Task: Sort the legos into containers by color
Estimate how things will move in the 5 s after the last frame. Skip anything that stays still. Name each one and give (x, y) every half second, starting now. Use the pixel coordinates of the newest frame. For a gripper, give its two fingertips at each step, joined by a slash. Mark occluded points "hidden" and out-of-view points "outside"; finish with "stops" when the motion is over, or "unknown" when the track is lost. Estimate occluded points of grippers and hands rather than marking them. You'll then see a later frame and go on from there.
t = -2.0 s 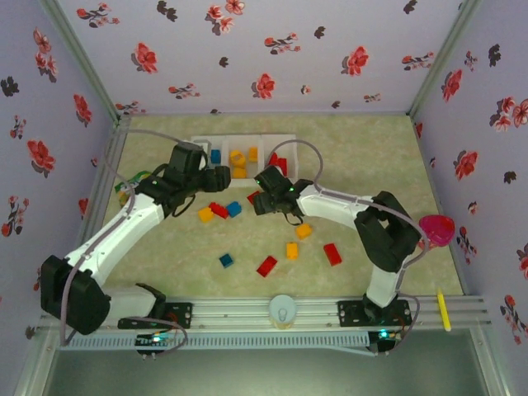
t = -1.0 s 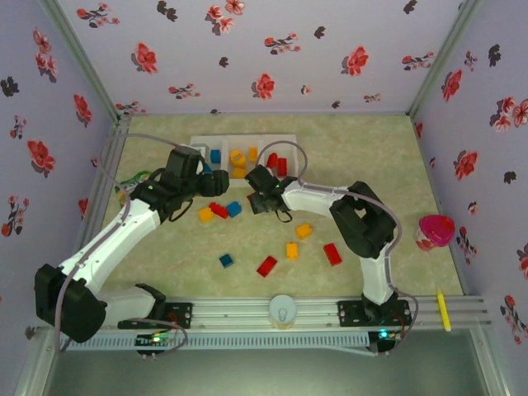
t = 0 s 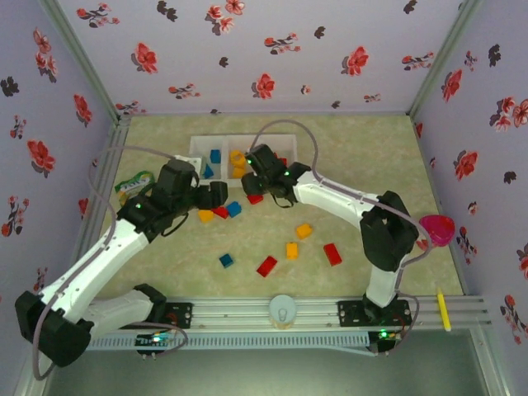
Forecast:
blue square lego brick: (226, 261) (226, 261) (226, 261) (226, 261) (226, 261) (226, 261) (228, 261) (230, 260) (231, 258) hidden (213, 161)
robot's left gripper: (200, 187)/(223, 187) (192, 195)/(216, 195) (190, 199)/(213, 197) (191, 204)/(215, 203) (194, 232)/(217, 229) (207, 264)/(230, 255) (217, 262)/(235, 254) (226, 258)/(235, 254) (222, 239)/(230, 236) (204, 178)/(211, 176) (197, 152)/(211, 149)
robot's right gripper: (249, 183)/(261, 180) (216, 155)/(228, 151) (201, 152)/(216, 146) (210, 156)/(230, 148) (243, 156)/(265, 149) (254, 175)/(275, 169) (257, 174)/(278, 169) (262, 176)/(283, 171) (267, 178)/(288, 173) (276, 185)/(298, 181) (285, 199)/(307, 195)

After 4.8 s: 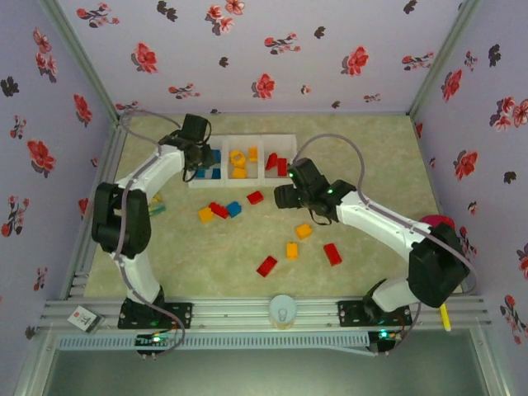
red rectangular lego brick: (332, 254) (332, 254) (332, 254) (332, 254) (332, 254) (332, 255) (324, 235) (311, 197) hidden (281, 148) (279, 150)
robot's left gripper: (200, 161)/(207, 159) (195, 148)/(211, 145) (187, 160)/(205, 157) (186, 173)/(205, 169) (185, 175)/(204, 170) (185, 176)/(203, 172) (183, 178)/(201, 174) (185, 182)/(203, 178) (191, 187)/(209, 184) (201, 190)/(219, 189) (200, 191)/(219, 189)
robot's right gripper: (282, 194)/(304, 191) (289, 203)/(311, 200) (312, 218)/(335, 214) (322, 248)/(344, 247) (324, 252)/(342, 252) (327, 252)/(337, 252) (319, 231)/(328, 231) (306, 194)/(315, 194) (292, 162)/(301, 162) (279, 145)/(287, 144) (274, 139)/(290, 138)

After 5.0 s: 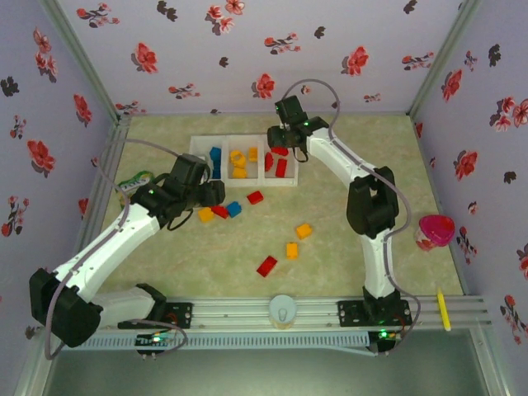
yellow lego brick: (292, 251) (292, 251) (292, 251) (292, 251) (292, 251) (292, 251) hidden hidden hidden (248, 168) (248, 169)
robot's left gripper: (200, 191)/(219, 189) (200, 195)/(221, 194) (223, 234)/(244, 238) (266, 236)/(287, 242) (286, 242)/(306, 249) (285, 249)/(296, 253) (284, 244)/(292, 248) (252, 180)/(261, 181) (240, 149)/(248, 151) (236, 151)/(255, 155) (218, 152)/(240, 155)
robot's right gripper: (274, 139)/(290, 138) (283, 154)/(302, 152) (293, 175)/(313, 175) (320, 177)/(341, 182) (330, 177)/(350, 183) (330, 179)/(351, 184) (330, 182)/(351, 187) (326, 189)/(346, 194) (314, 196)/(335, 199) (312, 198)/(332, 200) (300, 210)/(320, 209)

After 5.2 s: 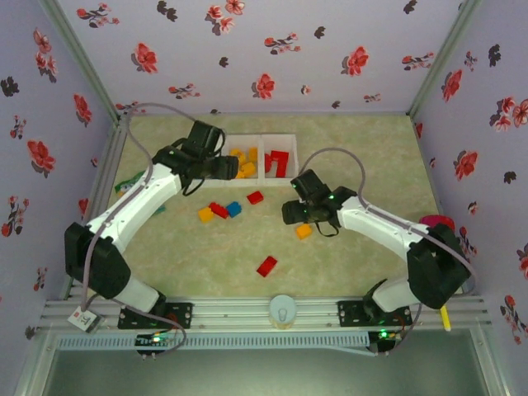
red rectangular lego brick: (266, 266) (266, 266) (266, 266) (266, 266) (266, 266) hidden hidden hidden hidden hidden (280, 155)
robot's left gripper: (210, 163)/(232, 166) (200, 174)/(223, 175) (199, 176)/(222, 176) (196, 177)/(220, 178) (195, 180)/(218, 180) (194, 180)/(218, 180) (194, 179)/(218, 180) (192, 180)/(215, 180) (190, 184)/(213, 184) (190, 187)/(213, 187) (190, 191)/(213, 191)
robot's right gripper: (289, 214)/(310, 211) (273, 227)/(293, 222) (259, 254)/(283, 254) (257, 268)/(278, 270) (260, 269)/(277, 270) (265, 270)/(277, 269) (267, 259)/(276, 258) (272, 201)/(281, 200) (276, 155)/(285, 154) (272, 154)/(287, 153) (290, 186)/(307, 184)

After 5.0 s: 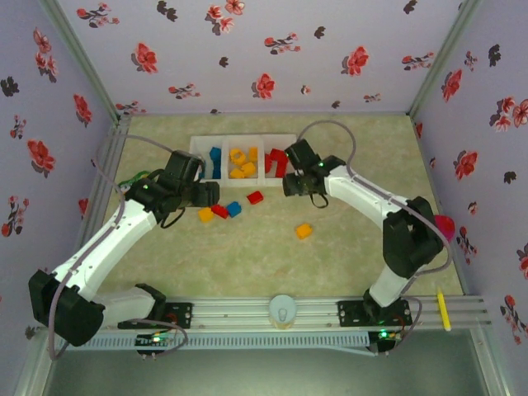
yellow lego brick: (205, 215) (205, 215) (205, 215) (205, 215) (204, 214) (204, 214) hidden (238, 154) (246, 154) stops
robot's left gripper: (190, 191)/(213, 191) (191, 205)/(213, 203) (195, 215)/(215, 213) (196, 215)/(214, 214) (198, 214)/(212, 213) (195, 208)/(208, 207) (202, 178)/(215, 176) (226, 151)/(239, 151) (233, 143)/(252, 143) (224, 152)/(245, 153) (213, 176)/(235, 175)
robot's right gripper: (290, 187)/(307, 185) (292, 208)/(310, 205) (294, 209)/(312, 207) (294, 209)/(313, 207) (295, 209)/(313, 207) (295, 209)/(313, 207) (295, 209)/(313, 207) (296, 208)/(314, 206) (297, 205)/(316, 204) (299, 208)/(319, 206) (303, 220)/(324, 217)

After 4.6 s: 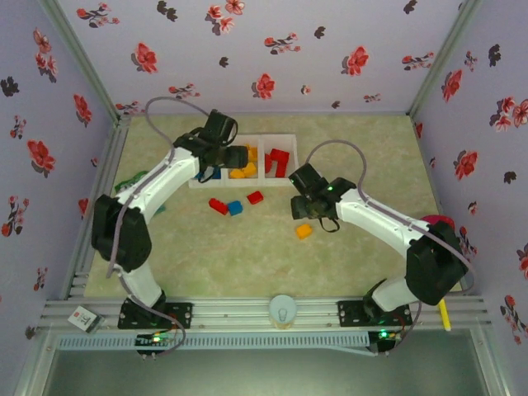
yellow lego brick: (304, 231) (304, 231) (304, 231) (304, 231) (304, 231) hidden hidden hidden (237, 163) stops
robot's left gripper: (220, 157)/(242, 158) (214, 177)/(236, 176) (215, 178)/(237, 177) (214, 178)/(237, 177) (214, 178)/(237, 177) (214, 178)/(237, 177) (209, 181)/(232, 180) (203, 186)/(226, 185) (198, 188)/(222, 187) (197, 196)/(222, 194) (202, 204)/(222, 195)
robot's right gripper: (300, 209)/(319, 207) (304, 223)/(325, 220) (297, 234)/(318, 230) (298, 235)/(316, 231) (297, 233)/(312, 229) (296, 224)/(307, 221) (274, 181)/(285, 178) (250, 161)/(260, 159) (234, 149)/(251, 146) (255, 163)/(273, 159) (278, 181)/(297, 177)

